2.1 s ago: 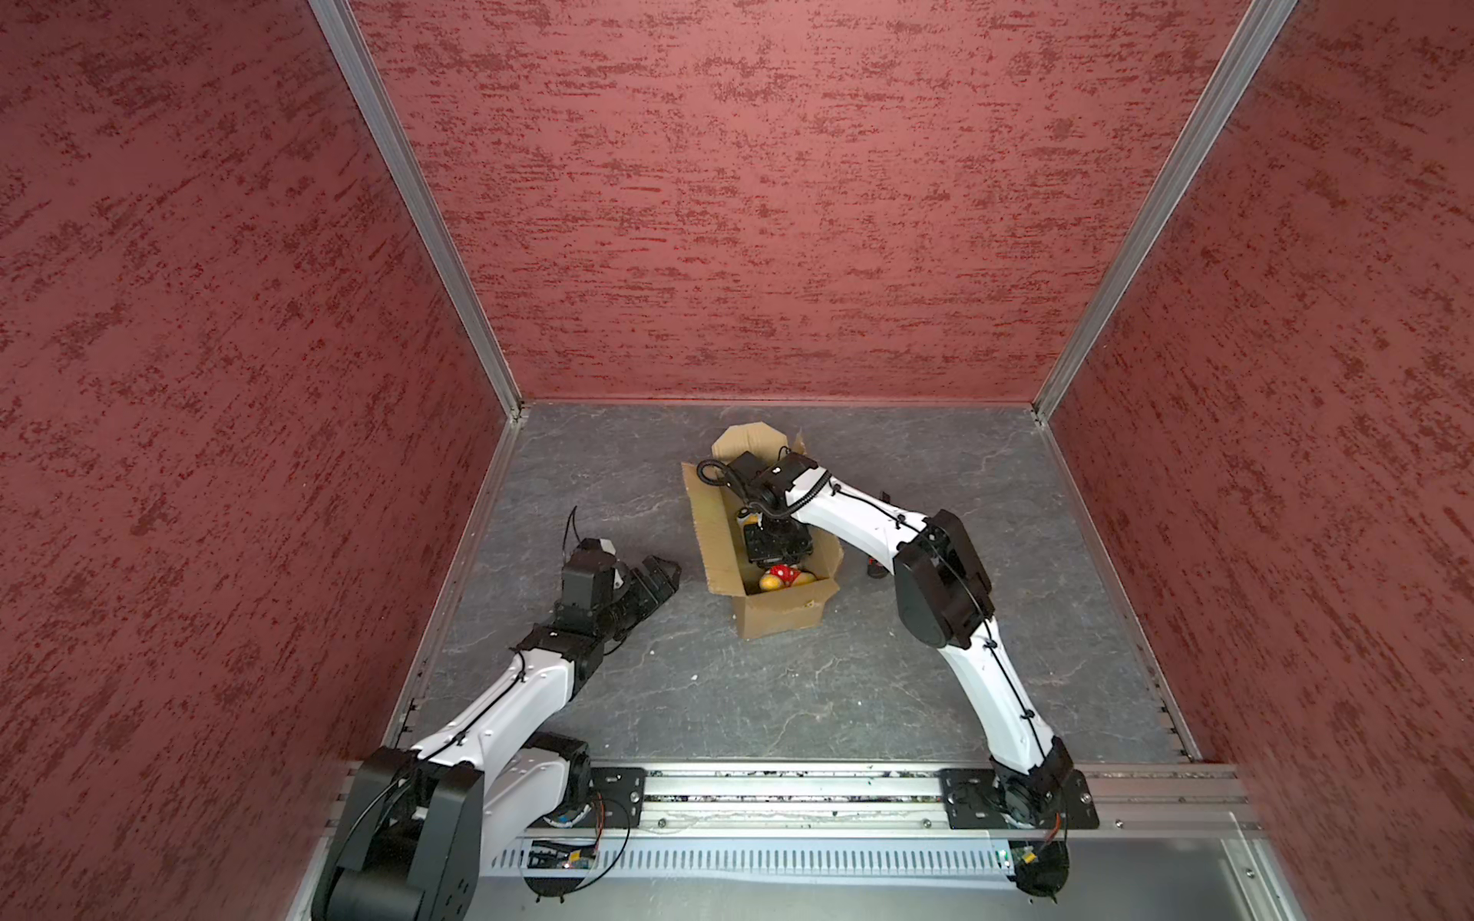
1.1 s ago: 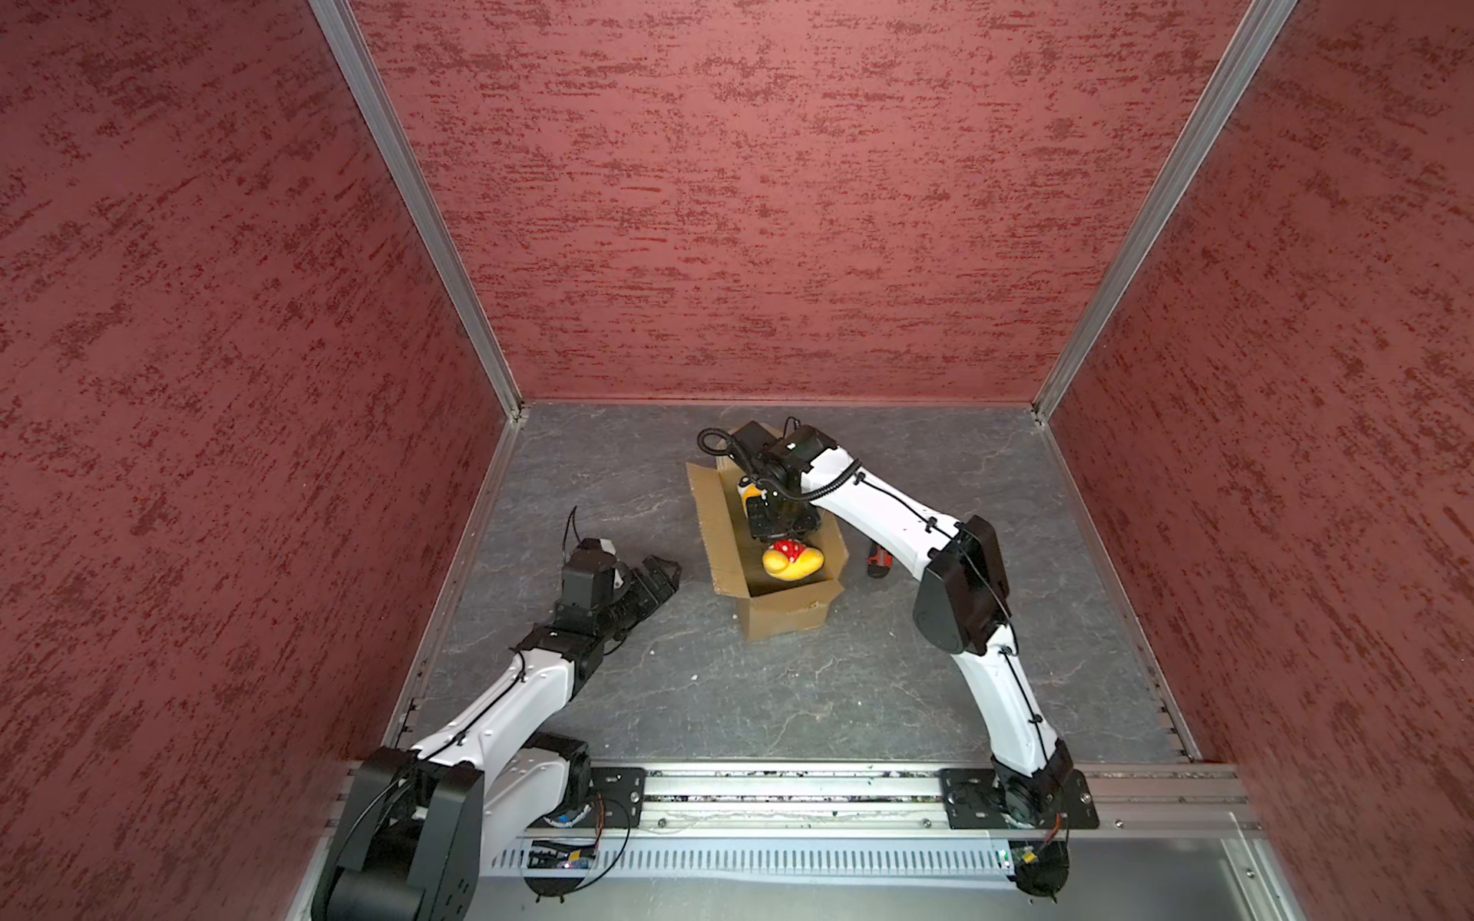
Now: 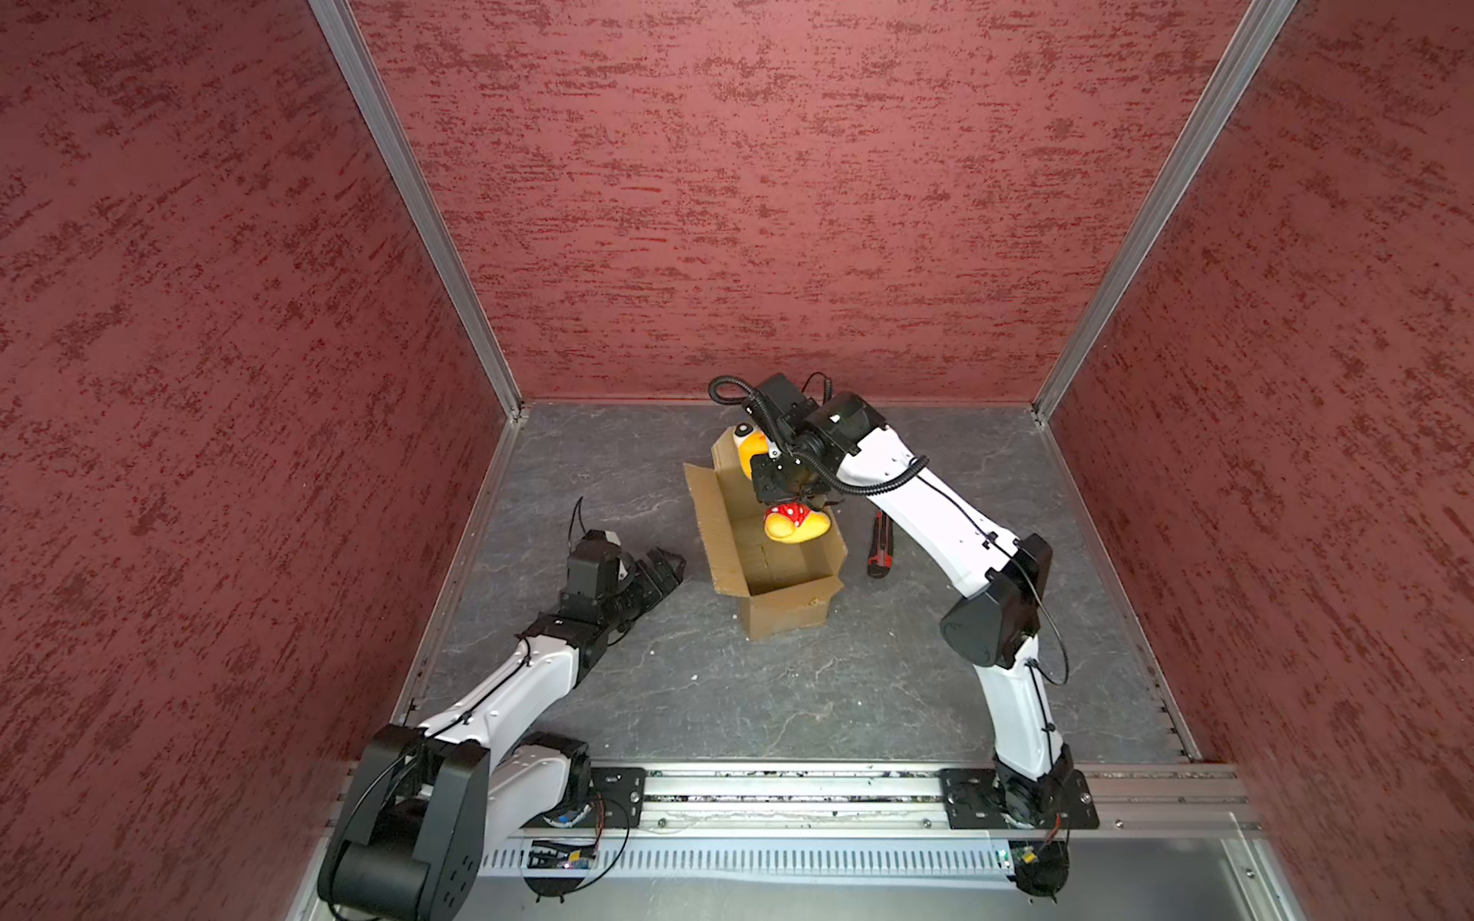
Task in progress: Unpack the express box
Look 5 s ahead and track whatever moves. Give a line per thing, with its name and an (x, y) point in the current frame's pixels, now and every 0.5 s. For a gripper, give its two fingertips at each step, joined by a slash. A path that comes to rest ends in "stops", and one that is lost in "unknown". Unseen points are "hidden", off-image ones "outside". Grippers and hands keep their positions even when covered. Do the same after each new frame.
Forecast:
yellow plush toy in red dotted outfit: (778, 486) (805, 472) (831, 459) (902, 471) (954, 484) (961, 490) (953, 496) stops
robot's right gripper: (767, 493)/(780, 491) (781, 467)/(793, 465) (815, 458)/(829, 456) (897, 473)/(910, 473) (946, 494)/(958, 496) (953, 496)/(964, 499) (946, 503)/(956, 506) (942, 505)/(952, 508) (940, 510)/(950, 513) (934, 509)/(955, 514) (928, 507)/(959, 515)

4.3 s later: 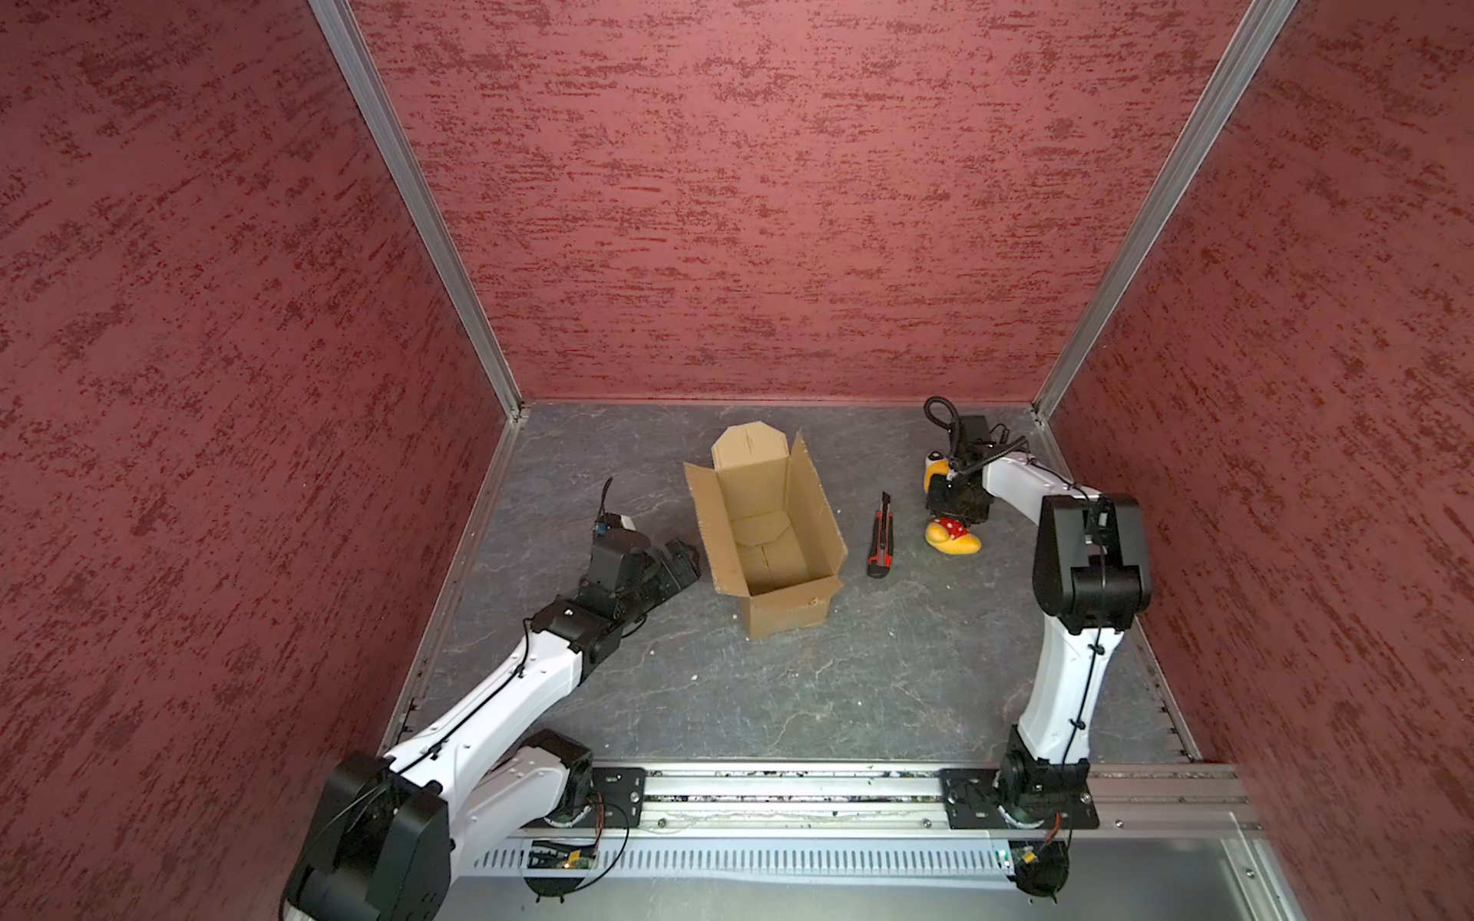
robot's right gripper: (937, 510)/(952, 513) (930, 507)/(958, 514) (927, 507)/(961, 515) (927, 507)/(966, 516) (928, 505)/(972, 516) (928, 504)/(975, 515) (928, 504)/(977, 515) (928, 502)/(978, 513) (929, 500)/(980, 511) (934, 489)/(986, 500) (944, 487)/(999, 500)

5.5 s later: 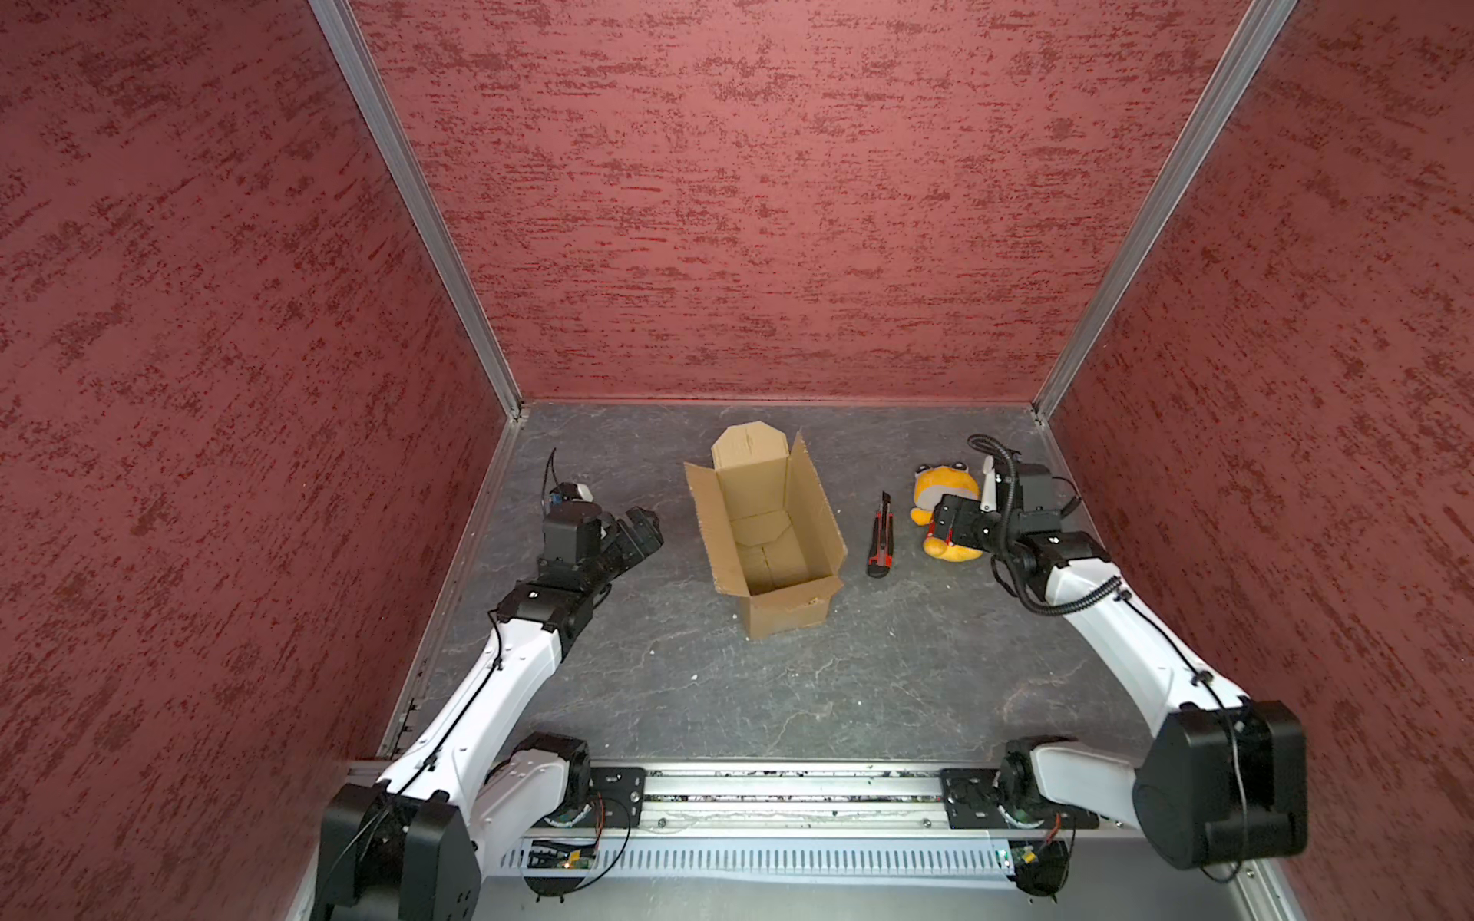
robot's left gripper: (610, 546)/(654, 517) (563, 529)/(616, 506) (528, 534)/(583, 513) (539, 529)/(590, 512) (562, 519)/(614, 511) (585, 517)/(637, 515) stops
robot's right gripper: (935, 510)/(989, 523) (927, 507)/(982, 515) (919, 502)/(975, 507) (912, 506)/(967, 510) (912, 514)/(968, 516) (933, 524)/(993, 527) (952, 519)/(1011, 526) (955, 511)/(1013, 518) (969, 509)/(1026, 520) stops

